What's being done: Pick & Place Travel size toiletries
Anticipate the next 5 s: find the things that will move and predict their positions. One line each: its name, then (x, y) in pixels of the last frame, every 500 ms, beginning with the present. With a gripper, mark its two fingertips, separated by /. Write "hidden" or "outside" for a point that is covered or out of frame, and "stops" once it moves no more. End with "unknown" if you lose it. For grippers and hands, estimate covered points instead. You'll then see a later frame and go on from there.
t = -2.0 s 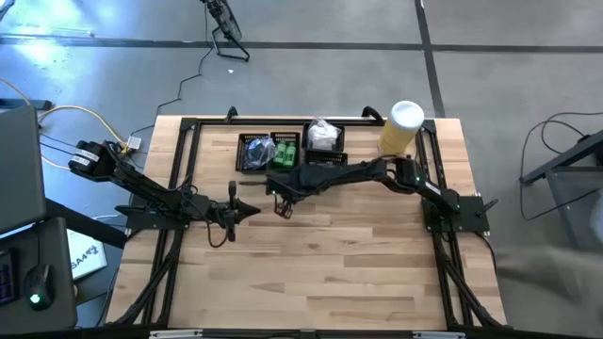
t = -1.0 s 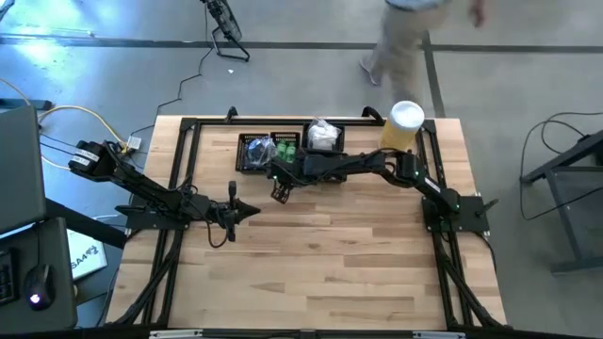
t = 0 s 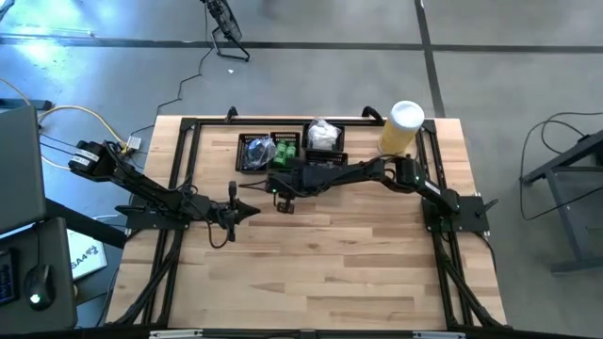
robot's right gripper: (282, 186)/(283, 181) (279, 184)/(282, 173) (282, 190)/(284, 179) (285, 201)/(285, 191) (282, 191)/(283, 180) (283, 185)/(285, 175) (285, 186)/(287, 176) (283, 205)/(284, 195) (282, 209)/(284, 197) (277, 210)/(279, 195) (274, 210)/(276, 195)

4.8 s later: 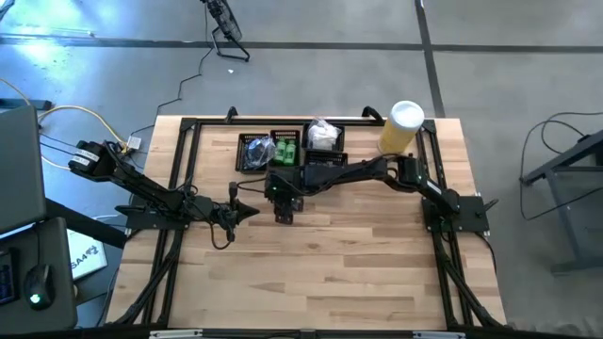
robot's right gripper: (274, 210)/(276, 195) (275, 208)/(278, 193) (274, 208)/(276, 196) (274, 206)/(276, 198) (276, 206)/(276, 199) (286, 186)/(288, 180) (307, 162)/(309, 156) (306, 166)/(310, 157) (297, 188)/(297, 188) (297, 204)/(297, 204) (330, 193)/(330, 193)

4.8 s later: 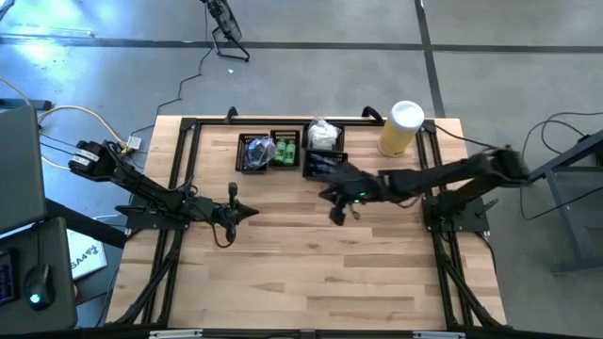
robot's left gripper: (259, 213)/(259, 213) (259, 213)/(259, 213) (259, 212)/(259, 212) (259, 212)/(259, 212) (259, 211)/(259, 211) (259, 211)/(259, 211) (259, 210)/(259, 210) (255, 212)/(255, 212) (241, 217)/(241, 217) (234, 219)/(234, 219) (228, 222)/(228, 222)
robot's right gripper: (316, 196)/(316, 196) (347, 188)/(347, 188) (370, 183)/(370, 183) (386, 178)/(386, 178) (400, 177)/(400, 177) (393, 182)/(393, 182) (380, 195)/(380, 194) stops

